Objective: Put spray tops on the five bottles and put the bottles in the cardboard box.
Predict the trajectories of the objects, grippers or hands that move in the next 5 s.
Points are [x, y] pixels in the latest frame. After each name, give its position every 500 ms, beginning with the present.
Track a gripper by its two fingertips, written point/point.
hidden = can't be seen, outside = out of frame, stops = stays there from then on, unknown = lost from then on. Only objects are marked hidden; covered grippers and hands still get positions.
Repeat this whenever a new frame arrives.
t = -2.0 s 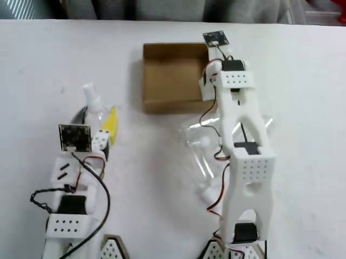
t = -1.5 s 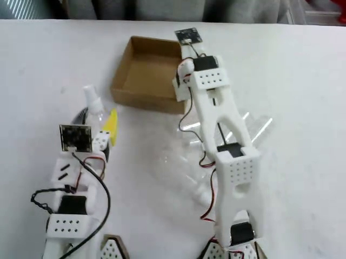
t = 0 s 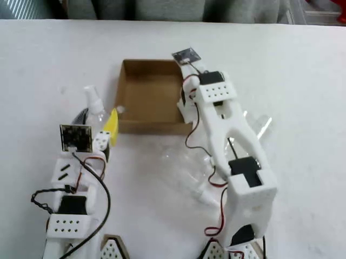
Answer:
clear bottle with spray top: [96, 113] [96, 113] [96, 113] [91, 105] [83, 87] [89, 60] [112, 41] [128, 45] [135, 53] [136, 57] [137, 57]
left gripper: [88, 108]/[115, 108] [88, 108]/[115, 108] [88, 108]/[115, 108] [81, 99]/[112, 98] [69, 81]/[108, 77] [72, 51]/[115, 48] [100, 30]/[134, 32] [120, 37]/[146, 38] [128, 46]/[151, 46] [129, 50]/[152, 50] [129, 49]/[152, 51]
right gripper: [200, 112]/[193, 114] [202, 110]/[195, 113] [204, 109]/[197, 112] [219, 120]/[212, 122] [242, 146]/[235, 147] [258, 172]/[250, 172] [262, 180]/[254, 180] stops

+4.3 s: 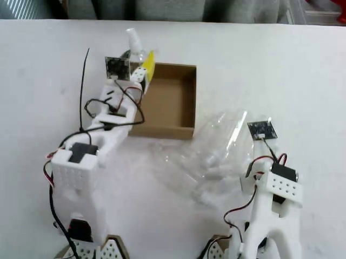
clear bottle with spray top: [137, 57] [136, 57] [137, 58] [138, 64] [137, 65] [136, 67] stops
left gripper: [130, 50]/[152, 50] [129, 50]/[151, 50] [129, 50]/[154, 53] [127, 57]/[159, 60] [121, 68]/[157, 72] [115, 79]/[154, 84] [108, 104]/[148, 109] [92, 140]/[130, 140] [77, 154]/[112, 149] [78, 154]/[110, 153] [79, 155]/[111, 153]
right gripper: [260, 180]/[252, 180] [260, 180]/[252, 180] [260, 180]/[252, 180] [260, 180]/[252, 180] [260, 180]/[252, 180] [260, 180]/[252, 181] [259, 180]/[252, 181] [261, 175]/[253, 176] [243, 165]/[236, 168] [205, 161]/[199, 166] [187, 160]/[181, 166]

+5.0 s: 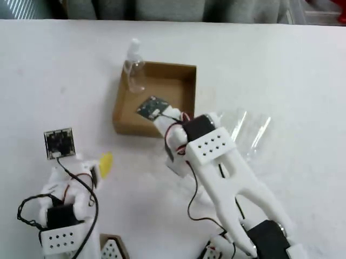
clear plastic bottle: [183, 166] hidden hidden hidden [149, 186] [138, 180] [137, 177] [139, 176] [144, 174] stops
white spray top: [204, 196] [204, 196] [204, 197] [202, 199] hidden hidden hidden hidden [191, 209] stops
left gripper: [79, 155]/[111, 153] [80, 155]/[112, 153] [81, 155]/[113, 153] [81, 155]/[113, 153] [81, 155]/[113, 153] [81, 155]/[113, 153] [81, 155]/[113, 153] [81, 155]/[113, 153] [79, 154]/[112, 151] [65, 142]/[107, 146] [93, 152]/[134, 156]
right gripper: [187, 160]/[181, 166] [183, 167]/[176, 174] [184, 170]/[176, 178] [178, 170]/[165, 185] [157, 175]/[138, 189] [147, 174]/[130, 185] [145, 172]/[128, 184] [144, 172]/[129, 184] [168, 161]/[153, 171] [200, 152]/[181, 160] [207, 151]/[187, 158]

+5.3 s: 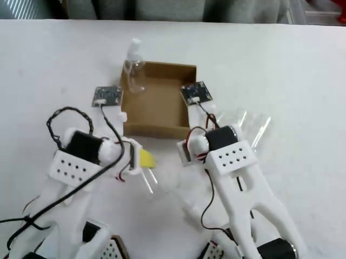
clear plastic bottle: [145, 174] [145, 174] [147, 175] [146, 176] [146, 176] [145, 176] [144, 176] [143, 175] [126, 171] [120, 170] [118, 170]
left gripper: [116, 161]/[155, 165] [124, 169]/[161, 173] [132, 170]/[163, 172] [131, 168]/[164, 168] [130, 165]/[164, 164] [129, 164]/[163, 162] [131, 166]/[161, 165] [133, 167]/[158, 167] [119, 164]/[143, 170] [113, 162]/[138, 169] [110, 161]/[138, 167]

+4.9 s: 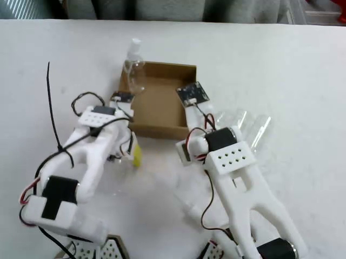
clear plastic bottle: [118, 170] [119, 170] [127, 170] [129, 170] [129, 170] [129, 170] [129, 170] [126, 169] [119, 166] [110, 160] [108, 159]
left gripper: [110, 161]/[137, 167] [110, 161]/[142, 166] [110, 161]/[149, 166] [114, 160]/[150, 160] [115, 161]/[152, 160] [114, 164]/[152, 162] [114, 165]/[151, 163] [114, 160]/[142, 163] [110, 157]/[134, 160] [104, 150]/[128, 152] [102, 148]/[126, 150]
right gripper: [208, 151]/[188, 158] [208, 151]/[188, 159] [208, 151]/[188, 159] [208, 151]/[188, 159] [208, 151]/[188, 158] [208, 151]/[188, 158] [209, 150]/[189, 158] [209, 150]/[189, 158] [214, 148]/[194, 155] [220, 166]/[205, 177] [210, 189]/[204, 206]

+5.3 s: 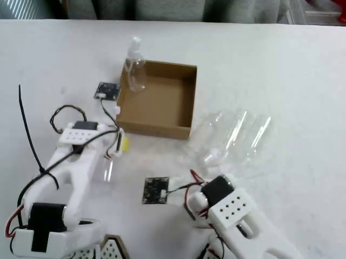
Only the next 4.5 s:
right gripper: [201, 204]/[201, 224] [193, 207]/[196, 227] [210, 198]/[211, 219] [247, 191]/[243, 210] [287, 185]/[278, 201] [327, 179]/[314, 192] [345, 185]/[332, 193] outside outside [345, 174]/[338, 183]

